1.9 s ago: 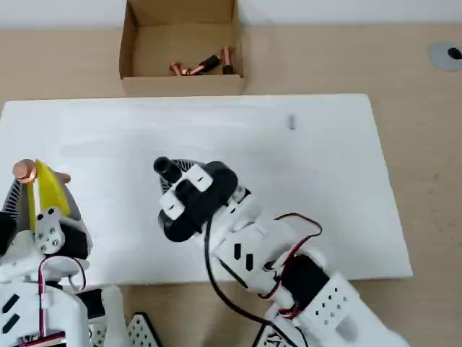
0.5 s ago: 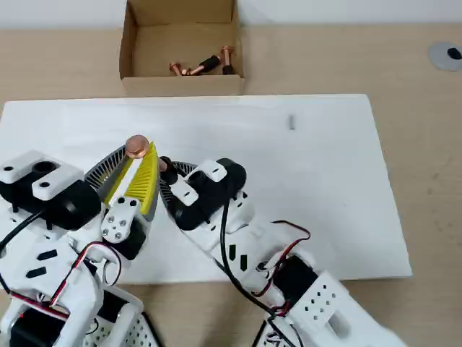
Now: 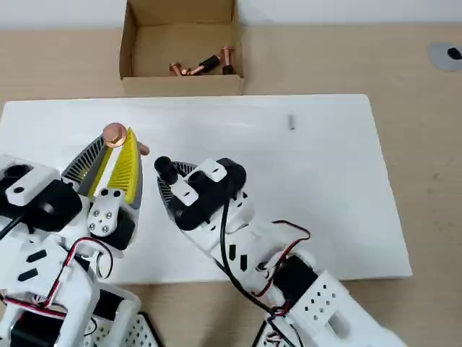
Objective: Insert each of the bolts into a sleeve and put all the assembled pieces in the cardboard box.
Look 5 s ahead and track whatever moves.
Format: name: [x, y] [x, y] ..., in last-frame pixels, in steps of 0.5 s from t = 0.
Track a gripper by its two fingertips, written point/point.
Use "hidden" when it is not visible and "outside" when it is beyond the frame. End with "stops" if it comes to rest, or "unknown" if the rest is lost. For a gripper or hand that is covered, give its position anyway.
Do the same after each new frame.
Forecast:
copper bolt: [126, 140] [126, 140] [144, 150] [145, 149] [147, 149] [147, 151] [148, 152] [146, 153] [146, 154] [149, 166] [150, 173]
black sleeve: [167, 171] [167, 171] [167, 171] [168, 171] [169, 171] [169, 171] [169, 171] [169, 172] [166, 174] [158, 182] [154, 185]
left gripper: [112, 133]/[130, 129] [111, 133]/[129, 128] [128, 141]/[147, 137] [131, 140]/[150, 137] [134, 139]/[152, 136] [135, 141]/[153, 138] [136, 142]/[154, 139] [141, 154]/[162, 154] [142, 157]/[165, 158] [143, 156]/[159, 157] [142, 164]/[163, 167]
right gripper: [158, 176]/[172, 162] [158, 176]/[172, 162] [158, 176]/[173, 162] [159, 176]/[173, 162] [159, 176]/[173, 163] [160, 176]/[173, 162] [160, 177]/[173, 163] [161, 177]/[174, 163] [158, 179]/[171, 165] [151, 186]/[163, 171] [148, 188]/[161, 173]

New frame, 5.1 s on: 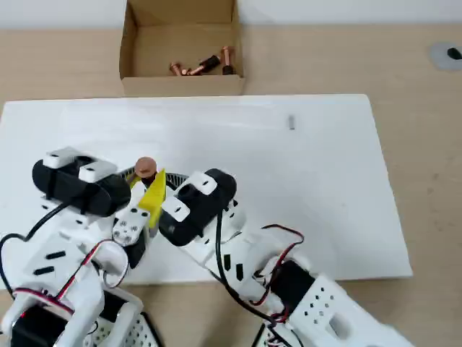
copper bolt: [149, 174] [151, 183] [175, 141] [203, 28] hidden hidden hidden hidden hidden hidden hidden
black sleeve: [153, 186] [154, 192] [178, 150] hidden hidden hidden hidden hidden hidden hidden hidden
left gripper: [142, 166]/[164, 169] [135, 182]/[165, 192] [90, 197]/[126, 196] [87, 207]/[92, 208] [78, 220]/[83, 221] stops
right gripper: [147, 189]/[161, 173] [146, 192]/[160, 175] [167, 151]/[183, 135] [196, 42]/[211, 33] [206, 36]/[219, 31] [210, 56]/[222, 54] [212, 66]/[224, 63] [204, 67]/[226, 61] [218, 64]/[238, 58] [232, 61]/[249, 56] [249, 136]/[260, 132]

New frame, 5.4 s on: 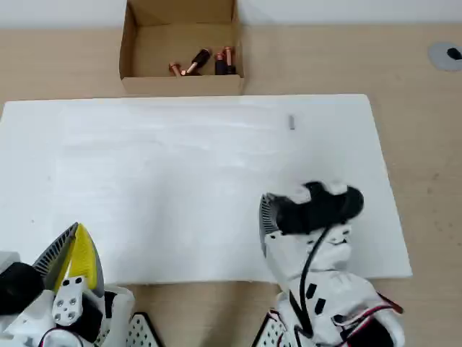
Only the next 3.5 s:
right gripper: [263, 195]/[269, 193] [254, 204]/[259, 202] [273, 203]/[279, 202] stops

